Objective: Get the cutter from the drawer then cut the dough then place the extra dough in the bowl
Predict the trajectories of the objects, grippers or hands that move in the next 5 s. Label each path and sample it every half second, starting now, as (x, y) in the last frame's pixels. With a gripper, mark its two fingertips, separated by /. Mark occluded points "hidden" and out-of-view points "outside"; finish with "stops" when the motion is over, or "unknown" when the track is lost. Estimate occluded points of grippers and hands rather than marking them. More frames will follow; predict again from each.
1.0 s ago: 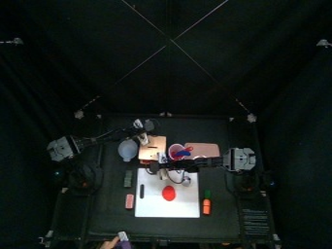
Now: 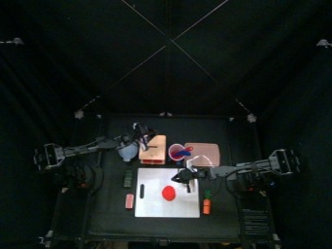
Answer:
round metal cutter: (186, 181) (186, 181) (186, 181) (186, 181) (186, 181) (177, 191) (173, 191) (169, 191) stops
robot's left gripper: (156, 133)/(158, 140) (152, 157)/(153, 166) (156, 162)/(156, 170) (153, 159)/(154, 167) (147, 153)/(148, 160) (146, 154)/(147, 161) (146, 154)/(146, 162) (145, 154)/(147, 161) (145, 155)/(146, 163) (153, 170)/(153, 181) (163, 184)/(163, 196)
robot's right gripper: (175, 181)/(175, 178) (189, 186)/(187, 175) (189, 183)/(188, 173) (183, 184)/(181, 174) (181, 183)/(181, 177) (171, 191)/(171, 185) (169, 194)/(168, 188) (168, 194)/(167, 188) (167, 196)/(166, 189) (168, 195)/(166, 185) (175, 194)/(173, 185)

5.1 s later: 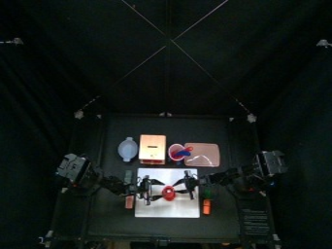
robot's left gripper: (164, 183)/(164, 196) (165, 185)/(165, 198) (165, 186)/(165, 198) (165, 186)/(165, 198) (165, 186)/(165, 198) (165, 187)/(165, 197) (165, 190)/(165, 197) (164, 191)/(164, 198) (164, 190)/(164, 197) (165, 188)/(165, 196) (168, 183)/(167, 195)
robot's right gripper: (175, 194)/(172, 185) (174, 194)/(172, 185) (171, 195)/(169, 186) (174, 197)/(172, 188) (172, 198)/(170, 189) (172, 201)/(170, 191) (172, 199)/(170, 192) (171, 197)/(171, 193) (172, 194)/(171, 191) (173, 196)/(172, 193) (173, 199)/(171, 189)

